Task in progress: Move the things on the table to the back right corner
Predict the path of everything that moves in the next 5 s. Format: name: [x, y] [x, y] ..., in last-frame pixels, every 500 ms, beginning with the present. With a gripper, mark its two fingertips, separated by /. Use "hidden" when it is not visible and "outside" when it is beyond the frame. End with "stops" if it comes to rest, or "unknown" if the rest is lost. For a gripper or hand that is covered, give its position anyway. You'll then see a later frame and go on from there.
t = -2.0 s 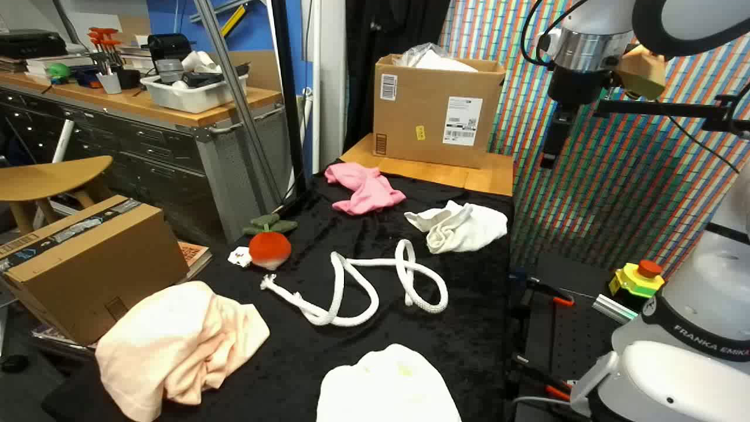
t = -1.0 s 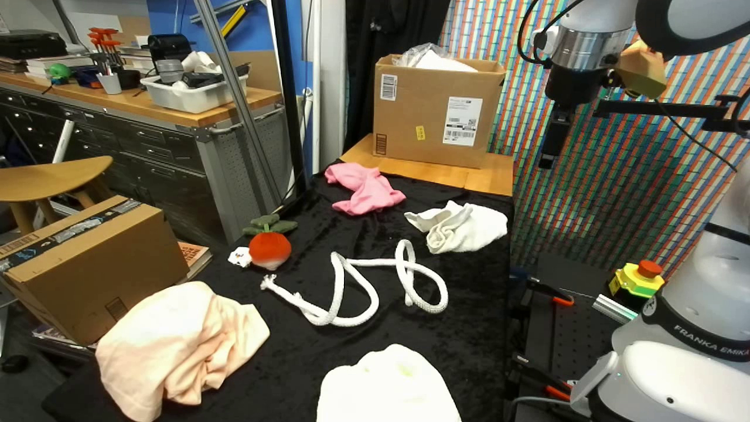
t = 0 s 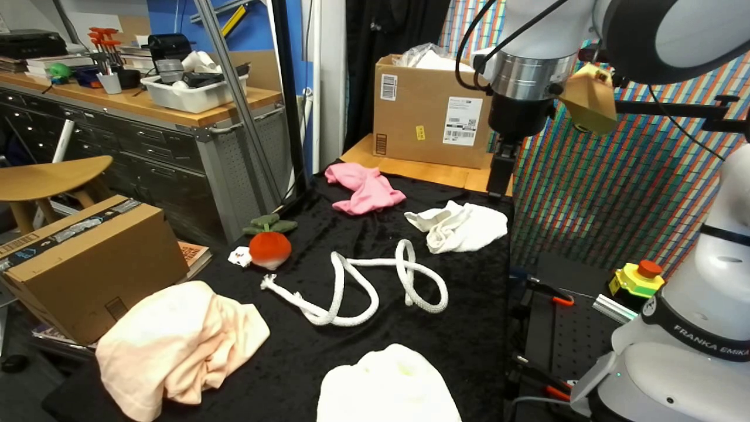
white rope: [409, 274] [409, 274] [409, 274] [409, 274] [409, 274] [409, 274] [409, 274] [409, 275] [411, 278] [411, 274] [409, 252]
gripper: [502, 171]/[493, 202] [475, 201]/[450, 229] [458, 228]/[418, 250] [450, 253]/[403, 267] [437, 275]/[384, 277] [430, 285]/[377, 278] [429, 276]/[379, 269] [418, 274]/[390, 271] [408, 275]/[403, 274] [408, 270]/[402, 269] [409, 243]/[403, 243]

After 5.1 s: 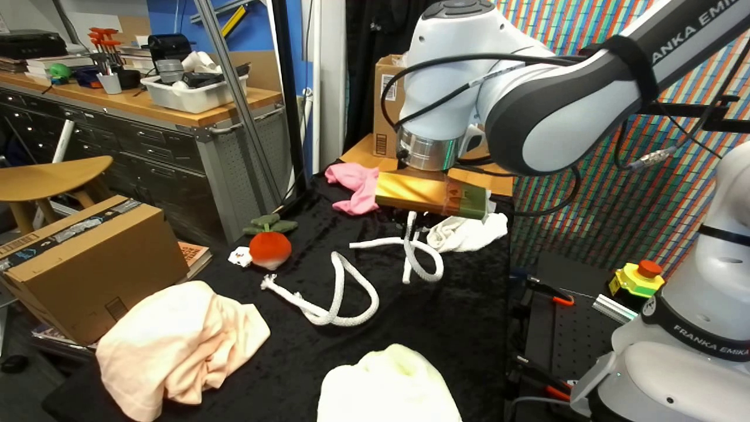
white rope: [409, 249] [420, 219] [431, 189] [430, 164] [421, 134] [407, 124] [393, 121] [387, 136] [392, 185] [393, 192] [393, 192]
gripper: [410, 238]/[404, 237] [425, 185]/[420, 184] [442, 145]/[438, 144] [447, 110]/[442, 108] [431, 79]/[427, 78] [408, 75]/[403, 74] [390, 64]/[385, 63] [384, 58]/[375, 56] [399, 66]/[368, 63] [433, 100]/[396, 104] [475, 161]/[440, 176]

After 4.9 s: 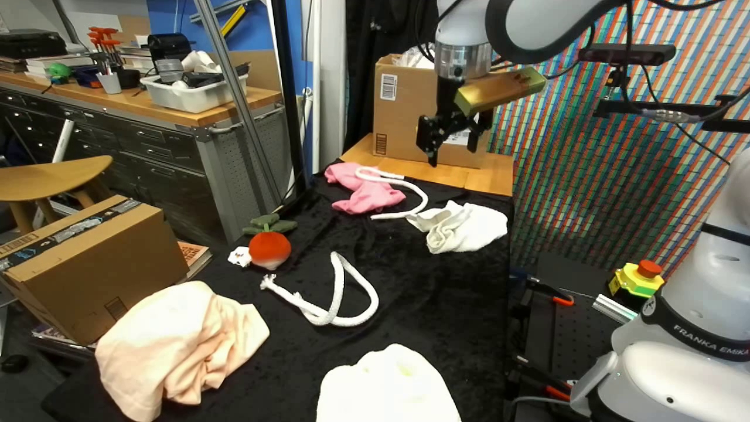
gripper: [471, 152]/[435, 166] [490, 205]/[459, 228] [487, 221]/[460, 241] [483, 213]/[460, 230] [483, 214]/[466, 232] [473, 216]/[463, 234] [463, 215]/[458, 233] [459, 219]/[457, 235] [457, 227]/[457, 232] [456, 223]/[456, 225] [450, 203]/[450, 205]

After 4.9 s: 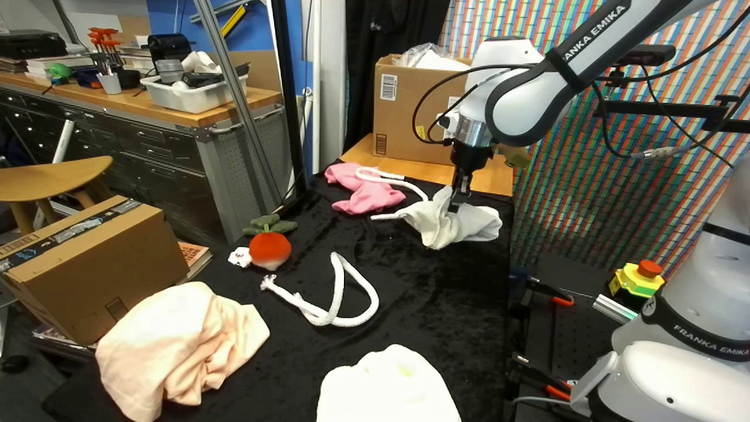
white cloth: [451, 220] [446, 206] [431, 178] [409, 147] [394, 141] [381, 152] [377, 189] stops
gripper: [452, 209]/[452, 211] [443, 185]/[443, 187] [429, 146]/[429, 148] [408, 115]/[407, 117] [390, 105]/[388, 106] [386, 108]/[379, 111] [402, 113]/[381, 123] [432, 154]/[409, 171] [455, 227]/[433, 257] [468, 281]/[451, 327] [461, 311]/[448, 369]

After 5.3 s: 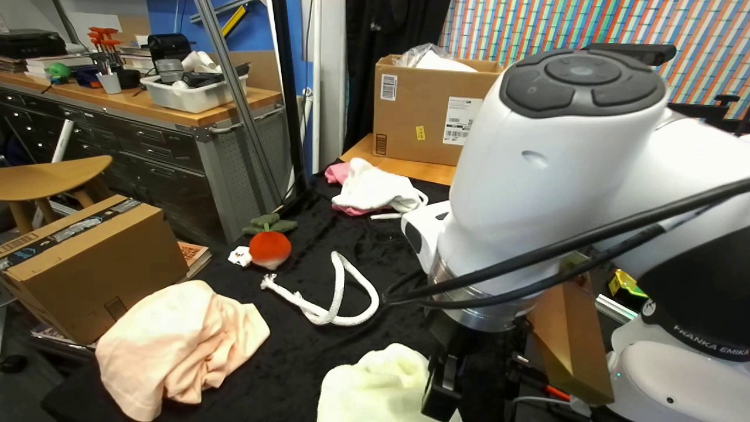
pale yellow cloth: [388, 394] [388, 394] [388, 394] [388, 395] [389, 396] [389, 396] [385, 390] [368, 350] [346, 289] [332, 230] [325, 182]
white rope with frayed ends: [330, 294] [330, 294] [330, 294] [330, 294] [330, 294] [330, 294] [330, 294] [330, 293] [328, 292] [324, 275] [319, 254]
gripper: [446, 331]/[434, 396] [415, 376]/outside [408, 407]/outside outside outside outside [404, 406]/[402, 413] [378, 328]/[374, 333] [353, 241]/[349, 244] [337, 167]/[333, 168] [327, 129]/[323, 131]

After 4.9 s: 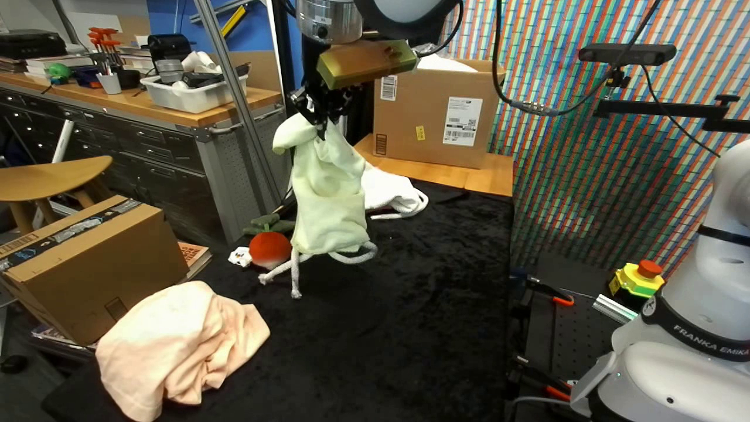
pale yellow cloth: [325, 188] [326, 168] [343, 171] [347, 171] [349, 171] [350, 176] [351, 185] [353, 194] stops
gripper: [328, 136]/[324, 137] [333, 127]/[329, 128] [347, 135]/[343, 136] [353, 136]/[349, 137] [356, 131]/[352, 131] [362, 137]/[351, 138] [369, 154]/[340, 160] [370, 190]/[336, 207] [378, 232]/[346, 261] [373, 229]/[354, 267] [353, 208]/[347, 245]

